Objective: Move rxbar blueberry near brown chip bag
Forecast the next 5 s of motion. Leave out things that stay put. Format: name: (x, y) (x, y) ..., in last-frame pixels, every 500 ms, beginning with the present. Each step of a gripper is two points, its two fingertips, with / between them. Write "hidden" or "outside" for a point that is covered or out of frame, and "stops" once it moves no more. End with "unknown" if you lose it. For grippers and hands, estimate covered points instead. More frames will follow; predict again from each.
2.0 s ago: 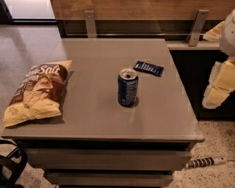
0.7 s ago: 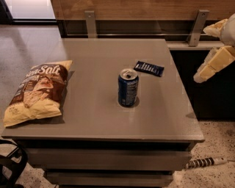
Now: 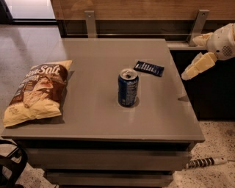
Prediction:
white robot gripper with yellow fingers: (184, 77)/(194, 40) (171, 78)/(181, 46) (164, 78)/(173, 47) (160, 77)/(168, 48) (156, 77)/(165, 51) (153, 78)/(163, 54) (150, 81)/(160, 57) (147, 81)/(157, 57) (145, 77)/(154, 58) (146, 74)/(152, 59) (146, 70)/(149, 61)

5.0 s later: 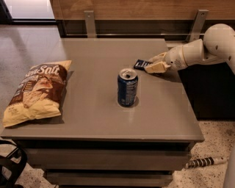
dark blue RXBAR blueberry bar: (149, 67) (149, 67) (149, 67) (149, 67) (150, 65) (152, 58) (149, 53) (140, 50) (129, 51) (116, 60) (105, 66)
white robot gripper with yellow fingers: (146, 70)/(149, 61) (146, 70)/(149, 61) (146, 70)/(149, 61) (147, 69)/(150, 60) (148, 67)/(151, 58) (149, 61)/(153, 51) (147, 56)/(150, 46) (137, 54)/(141, 43) (127, 55)/(130, 44) (113, 65)/(116, 52) (103, 70)/(104, 57)

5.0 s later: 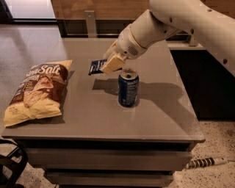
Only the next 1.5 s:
dark blue RXBAR blueberry bar: (105, 66) (99, 68) (97, 69) (96, 68)
white robot gripper with yellow fingers: (103, 70)/(104, 57) (97, 73)/(98, 60) (95, 73)/(95, 60) (94, 72)/(95, 59)

